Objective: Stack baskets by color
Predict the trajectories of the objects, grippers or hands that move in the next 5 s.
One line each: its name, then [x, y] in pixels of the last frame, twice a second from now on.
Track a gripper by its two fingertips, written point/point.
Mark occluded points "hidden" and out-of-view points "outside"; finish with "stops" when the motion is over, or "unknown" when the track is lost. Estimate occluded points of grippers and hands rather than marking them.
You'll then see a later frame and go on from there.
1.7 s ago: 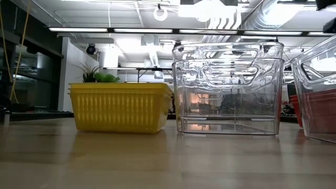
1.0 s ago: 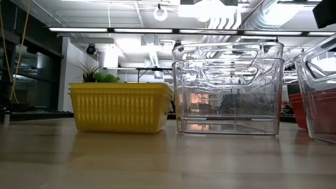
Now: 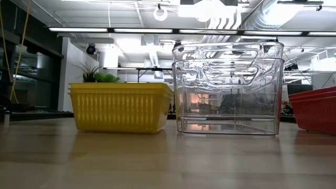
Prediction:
clear plastic bin: hidden hidden hidden [199, 15] [215, 22] [231, 29] [237, 38] [240, 54] [242, 69] stops
clear plastic bin: [228, 81] [228, 81] [228, 81] [229, 81] [234, 81] [239, 82] [241, 82] stops
clear plastic bin: [228, 97] [228, 97] [228, 97] [229, 97] [234, 97] [238, 97] [241, 97] stops
robot's right gripper: outside outside outside [236, 12]/[236, 12] [253, 25]/[253, 25] [256, 37]/[256, 37] [256, 38]/[257, 38] [245, 30]/[256, 36] [263, 16]/[270, 24] [278, 12]/[278, 23] outside

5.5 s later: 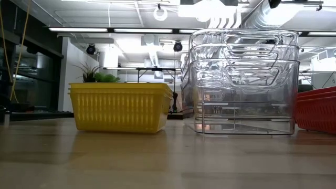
robot's left gripper: outside outside outside outside [75, 14]/[75, 14] [81, 38]/[81, 38] stops
robot's right gripper: outside outside outside outside outside outside outside [274, 7]/[274, 7] [266, 25]/[266, 25] [265, 45]/[265, 45] [266, 45]/[266, 45]

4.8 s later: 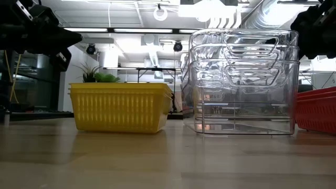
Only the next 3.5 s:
robot's left gripper: [81, 38]/[81, 38] [81, 38]/[81, 38] [80, 37]/[80, 37] [76, 34]/[76, 34] stops

